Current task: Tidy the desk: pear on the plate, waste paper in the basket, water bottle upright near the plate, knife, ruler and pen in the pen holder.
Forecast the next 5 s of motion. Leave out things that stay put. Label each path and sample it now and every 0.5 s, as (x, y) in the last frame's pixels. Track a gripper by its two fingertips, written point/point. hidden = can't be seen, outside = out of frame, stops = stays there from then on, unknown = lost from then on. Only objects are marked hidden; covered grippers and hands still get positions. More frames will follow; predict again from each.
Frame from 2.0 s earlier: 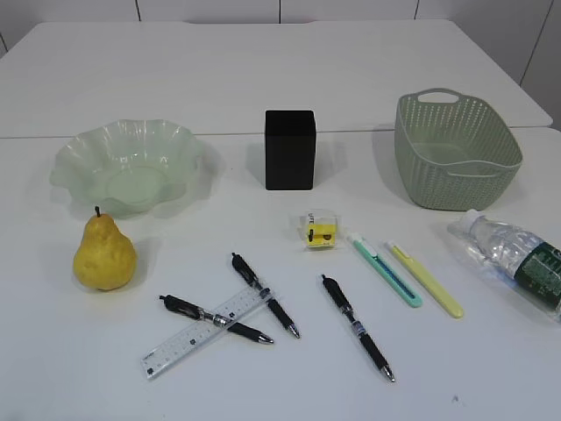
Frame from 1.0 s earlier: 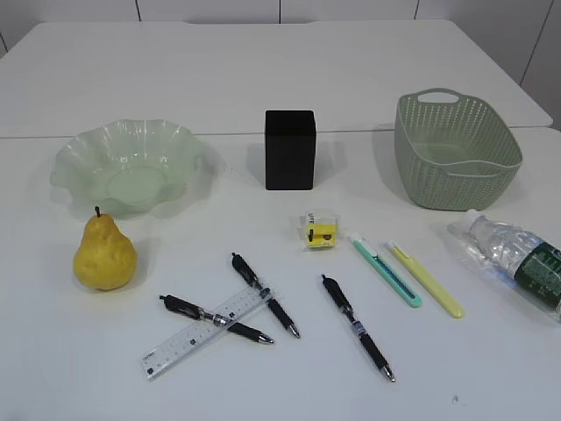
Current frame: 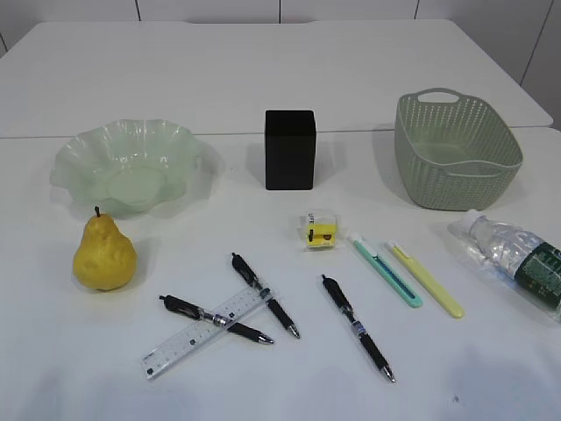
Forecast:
yellow pear: (104, 253) (104, 253) (104, 253) (104, 253) (104, 253) (104, 253) (104, 253) (104, 253) (104, 253) (105, 253) (104, 240)
robot's left gripper: outside outside outside (8, 93)/(53, 95) (58, 165)/(101, 165) (86, 196)/(127, 198) (86, 210)/(126, 213) (85, 216)/(125, 220) (88, 226)/(128, 230) (95, 232)/(124, 234) (95, 236)/(118, 238)

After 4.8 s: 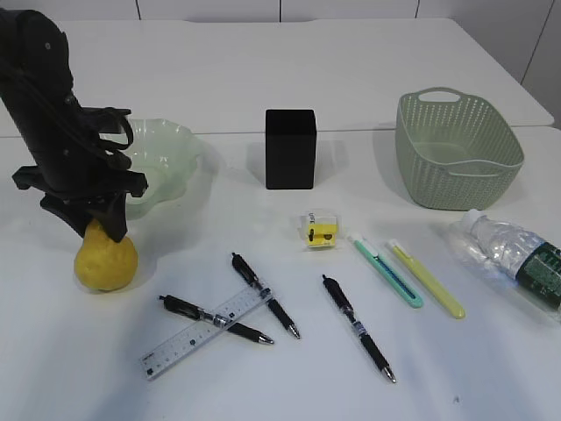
yellow pear: (105, 253) (101, 220) (98, 182) (102, 145) (118, 153) (123, 169) stops
robot's left gripper: (98, 232)/(121, 234) (88, 240)/(111, 242) (90, 152)/(112, 155) (86, 125)/(107, 126) (109, 132)/(128, 133) (115, 150)/(134, 150) (109, 154)/(139, 154) (101, 139)/(140, 139) (62, 80)/(107, 81) (5, 68)/(56, 72) outside/(27, 172)
robot's right gripper: outside outside outside outside outside outside outside outside outside (549, 172)/outside (527, 109)/outside

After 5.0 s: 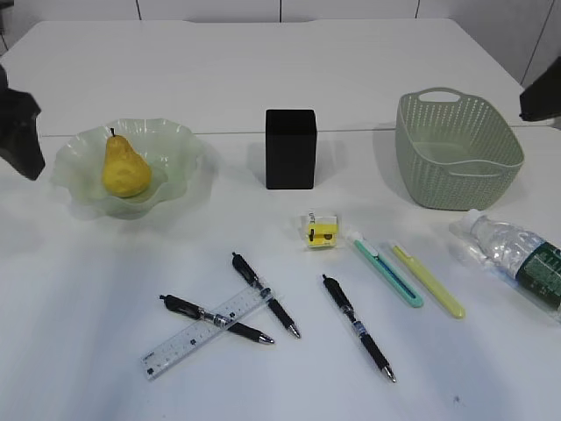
yellow and white waste paper: (321, 230) (321, 230) (321, 230) (321, 230) (321, 230) (321, 231) (321, 233) (321, 231) (319, 224) (319, 210) (330, 180)
robot's left gripper: outside/(30, 162) outside outside outside/(2, 199) outside/(5, 195) stops
robot's right gripper: (533, 113)/outside (404, 90)/(458, 91) (300, 185)/(346, 181) (294, 225)/(336, 220) (297, 213)/(338, 208) (296, 223)/(336, 219) (303, 226)/(329, 224) (308, 227)/(325, 225) (316, 230)/(323, 229) (317, 218)/(324, 218) (327, 188)/(334, 187)

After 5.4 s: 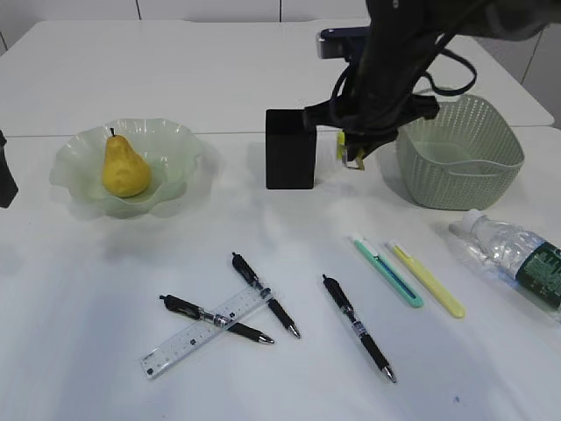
yellow and white waste paper: (350, 150) (437, 100) (463, 111) hidden hidden hidden hidden hidden hidden hidden hidden
robot's left gripper: outside/(2, 194) outside/(2, 195) outside/(2, 194) outside/(2, 194) outside/(2, 194) outside/(2, 194) outside/(2, 194) outside/(2, 194) outside/(5, 189) outside/(6, 187) outside/(11, 178)
robot's right gripper: (352, 155)/(359, 154) (444, 97)/(452, 97) (468, 114)/(476, 114) (452, 132)/(474, 134) (446, 126)/(480, 129) (463, 71)/(501, 76) (501, 41)/(544, 43) (521, 173)/(559, 162) (496, 210)/(532, 188) (486, 230)/(518, 207) (492, 238)/(521, 213)

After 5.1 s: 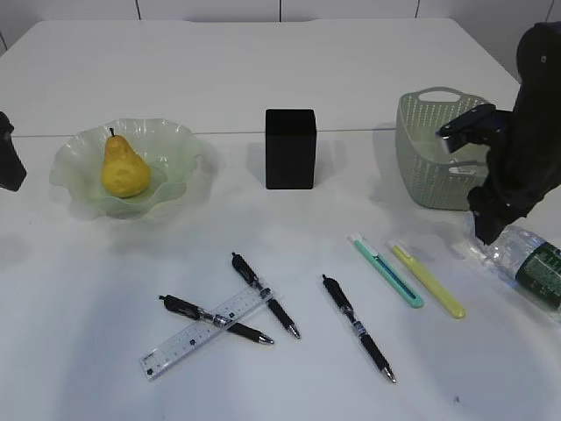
clear water bottle with green label: (526, 261) (530, 262) (531, 264) (530, 266) (528, 268) (521, 266) (512, 245) (511, 245) (506, 249) (511, 251) (515, 248)
robot's right gripper: (492, 238)/(522, 213) (488, 252)/(517, 228) (490, 251)/(512, 233) (494, 248)/(509, 236) (495, 246)/(506, 238) (488, 235)/(499, 228) (491, 196)/(502, 190) (491, 197)/(502, 192) (495, 192)/(496, 191) (495, 191)/(495, 191) (501, 192)/(517, 182)

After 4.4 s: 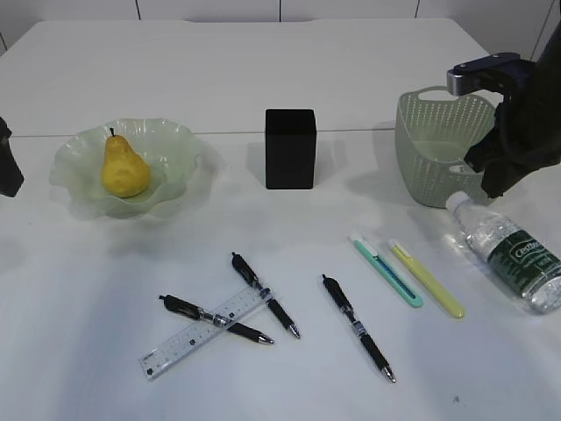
clear water bottle with green label: (510, 252) (514, 248) (518, 245) (521, 244) (523, 245) (524, 246) (526, 252) (527, 261) (527, 262) (521, 237) (500, 213)
robot's right gripper: (495, 191)/(495, 191) (496, 191)/(511, 184) (493, 212)/(518, 196) (487, 233)/(517, 210) (486, 246)/(514, 222) (486, 247)/(514, 224) (494, 248)/(514, 232) (499, 246)/(513, 236) (494, 237)/(507, 230) (494, 204)/(508, 197) (462, 173)/(476, 168)

